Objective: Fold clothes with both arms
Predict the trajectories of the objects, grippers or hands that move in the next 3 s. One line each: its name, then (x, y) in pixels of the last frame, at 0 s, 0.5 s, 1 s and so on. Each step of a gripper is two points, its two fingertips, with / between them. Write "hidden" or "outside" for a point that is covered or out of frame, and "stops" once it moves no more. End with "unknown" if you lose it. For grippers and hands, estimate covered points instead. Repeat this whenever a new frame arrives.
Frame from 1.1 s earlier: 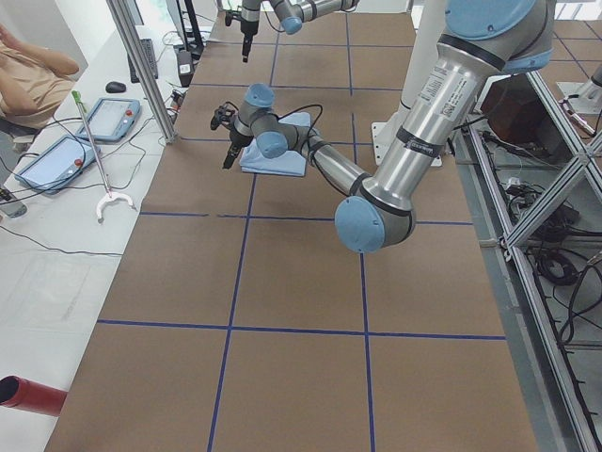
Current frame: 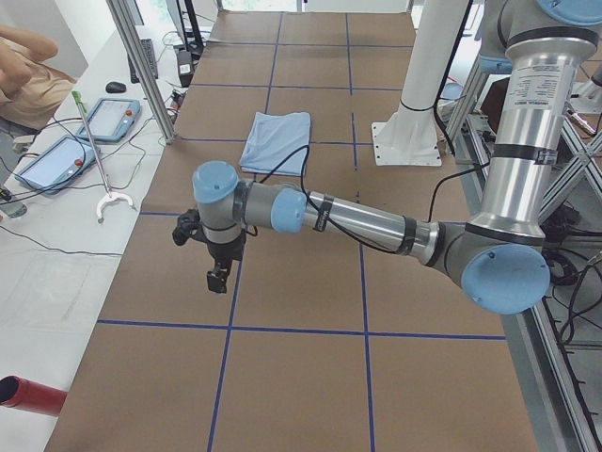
robot's left gripper: (222, 289)/(237, 260) (264, 319)/(273, 287) (266, 323)/(274, 290) stops

